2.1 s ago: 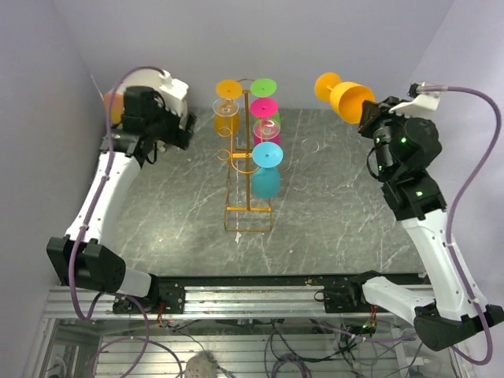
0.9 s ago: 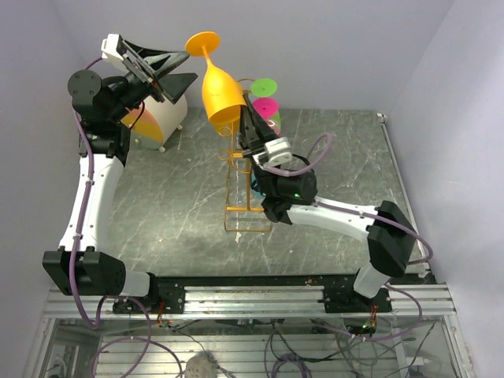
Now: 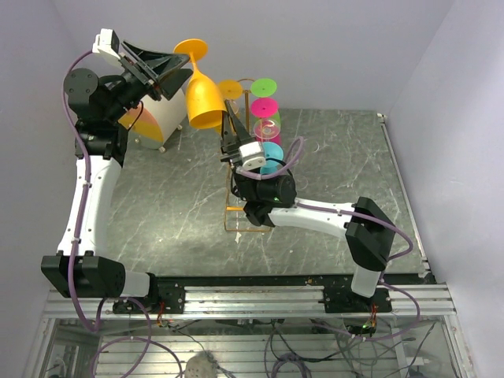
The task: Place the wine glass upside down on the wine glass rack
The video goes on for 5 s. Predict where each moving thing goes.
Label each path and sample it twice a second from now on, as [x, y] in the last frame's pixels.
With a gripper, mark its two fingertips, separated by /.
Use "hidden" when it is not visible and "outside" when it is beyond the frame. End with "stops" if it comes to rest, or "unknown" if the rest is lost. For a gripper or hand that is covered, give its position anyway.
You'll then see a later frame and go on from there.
orange plastic wine glass: [202, 90] [193, 97] [191, 95] [190, 94] [184, 100] [168, 137] [183, 145] [193, 136] [200, 143] [204, 144] [211, 147]
robot's left gripper: [191, 70]/[188, 55] [193, 73]/[192, 62] [193, 73]/[192, 63] [189, 64]/[189, 64] [189, 66]/[189, 66] [187, 122]/[187, 123] [200, 129]/[200, 129] [208, 124]/[208, 124] [216, 135]/[216, 135] [220, 136]/[220, 136] [226, 137]/[226, 137]
robot's right gripper: [222, 101]/[223, 101] [215, 106]/[216, 105] [212, 105]/[213, 104] [212, 105]/[213, 105] [198, 140]/[230, 122] [249, 122]/[295, 104] [319, 113]/[352, 118] [323, 132]/[355, 138] [323, 135]/[354, 141] stops

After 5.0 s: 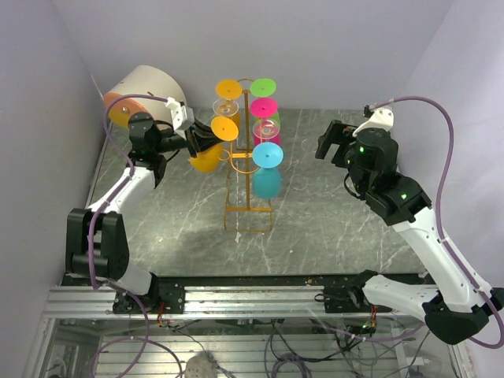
orange plastic wine glass: [212, 147] [218, 151] [225, 156] [227, 154] stops
clear wine glass: [306, 161] [306, 161] [306, 161] [306, 161] [306, 161] [306, 161] [306, 161] [306, 161] [308, 159] [328, 139] [329, 87]
robot's left gripper: [226, 138]/[226, 138] [232, 139]/[232, 141] [231, 144]/[232, 149] [225, 142]/[231, 164] [214, 152]/[221, 174] [185, 165]/[200, 184] [134, 163]/[162, 175] [125, 167]/[155, 175] [126, 169]/[156, 176] [136, 132]/[169, 139] [212, 124]/[224, 112]
robot's right gripper: [322, 137]/[353, 144] [320, 138]/[351, 144] [317, 142]/[346, 150] [319, 141]/[343, 150] [314, 145]/[334, 151] [319, 146]/[328, 149] [319, 141]/[327, 142] [317, 139]/[323, 140] [316, 145]/[318, 145] [341, 130]/[344, 130] [367, 88]/[370, 89]

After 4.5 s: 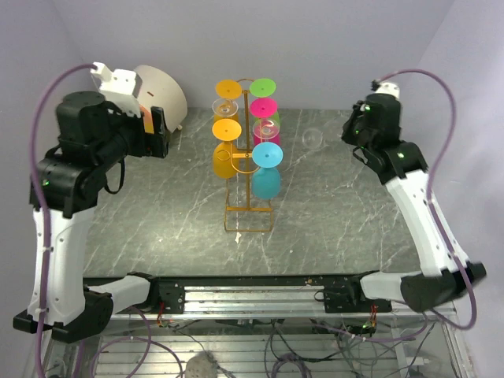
clear wine glass: [330, 137] [329, 83] [279, 76] [250, 79] [239, 83] [236, 87] [230, 90] [222, 90] [218, 90] [216, 89] [212, 95]
robot's left gripper: [137, 128]/[171, 133] [216, 124]/[227, 109] [225, 88]/[224, 66] [225, 87]/[224, 69] [224, 96]/[224, 78] [222, 97]/[222, 79] [220, 89]/[218, 70] [220, 81]/[218, 71] [219, 79]/[218, 71] [217, 68]/[217, 68] [220, 70]/[220, 70]
robot's right gripper: [346, 126]/[348, 127] [367, 83]/[369, 84] [293, 84]/[296, 84] [269, 96]/[272, 96] [260, 98]/[263, 98] [255, 101]/[258, 101] [251, 103]/[254, 103] [241, 102]/[244, 102] [236, 103]/[239, 103] [231, 109]/[234, 109] [213, 135]/[227, 127]

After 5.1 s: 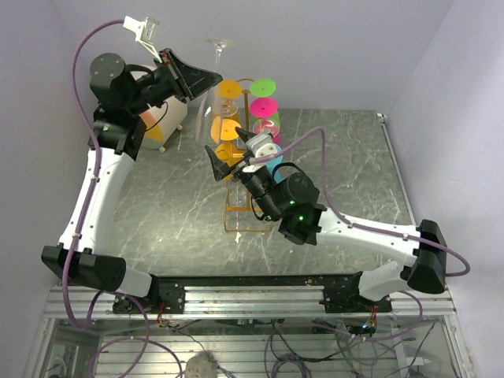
clear wine glass: [211, 97] [190, 122] [185, 157] [190, 168] [194, 165] [200, 169] [205, 171] [209, 172] [213, 174] [216, 175] [221, 175]
robot's left gripper: [219, 76]/[219, 76] [196, 117]/[196, 117] [193, 172]/[193, 172] [200, 162]/[200, 162] [204, 155]/[205, 156] [208, 161]/[208, 161] [212, 163]/[212, 163] [218, 165]/[218, 165] [219, 165]/[219, 165] [219, 164]/[221, 170] [218, 162]/[221, 171]
robot's right gripper: [207, 145]/[234, 128] [239, 115]/[276, 102] [303, 102]/[335, 106] [300, 112]/[331, 115] [295, 114]/[326, 116] [298, 114]/[328, 117] [298, 115]/[328, 118] [298, 115]/[328, 119] [298, 118]/[328, 121] stops

